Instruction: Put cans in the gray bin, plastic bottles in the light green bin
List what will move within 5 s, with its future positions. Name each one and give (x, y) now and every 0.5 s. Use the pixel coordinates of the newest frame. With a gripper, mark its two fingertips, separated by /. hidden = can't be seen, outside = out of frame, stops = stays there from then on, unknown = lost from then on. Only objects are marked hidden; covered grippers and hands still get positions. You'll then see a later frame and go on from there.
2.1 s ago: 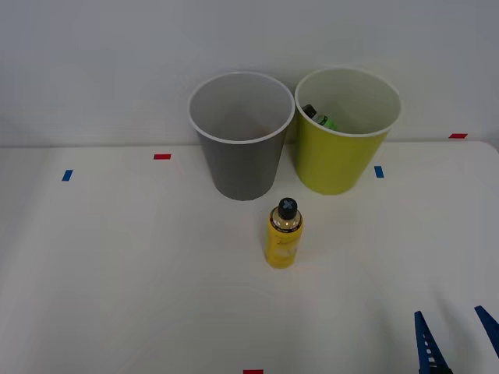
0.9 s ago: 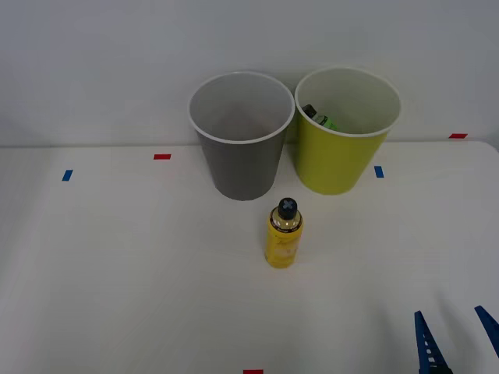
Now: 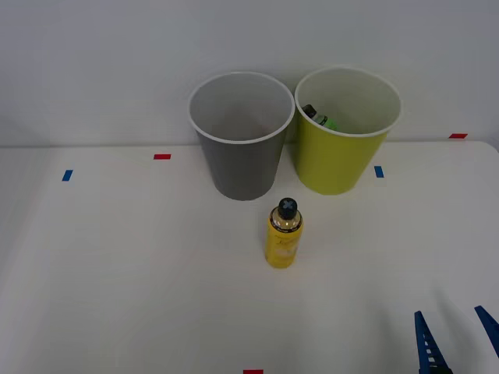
robot's right gripper: (422, 318)/(477, 313) (422, 318)/(477, 313) (422, 318)/(477, 313) (413, 323)/(466, 317) (387, 323)/(443, 309) (349, 310)/(402, 290) (322, 295)/(371, 269) (296, 272)/(345, 248) (276, 254)/(323, 232) (264, 230)/(309, 210) (261, 230)/(306, 209)

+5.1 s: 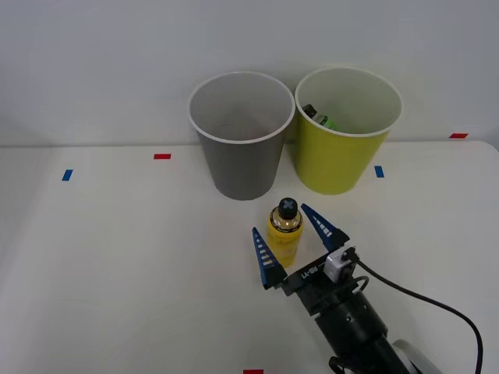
yellow plastic bottle with black cap: (284, 236) (284, 236) (284, 236) (285, 236) (299, 242) (323, 234) (350, 204) (355, 128) (363, 60) (363, 26) (366, 29)
robot's right gripper: (258, 231)/(302, 209) (255, 227)/(300, 205) (255, 228)/(300, 205) (272, 218)/(287, 211) (282, 220)/(291, 216) (325, 233)/(335, 229) (346, 182)/(355, 180) (347, 93)/(357, 92) (359, 19)/(368, 21) outside (369, 2)/(380, 2)

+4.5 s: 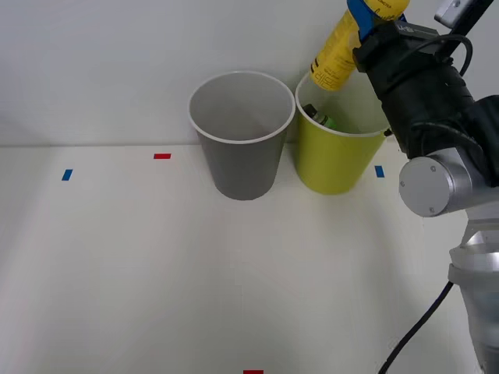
yellow plastic bottle with black cap: (363, 26) (366, 28) (370, 31) (373, 69) (375, 106) stops
robot's right gripper: outside (369, 0)/(380, 0) (367, 11)/(378, 11) (349, 15)/(396, 12) (346, 14)/(400, 14) (346, 4)/(400, 6) outside (417, 53)/(471, 60) (442, 168)/outside (447, 261)/outside (468, 319)/outside

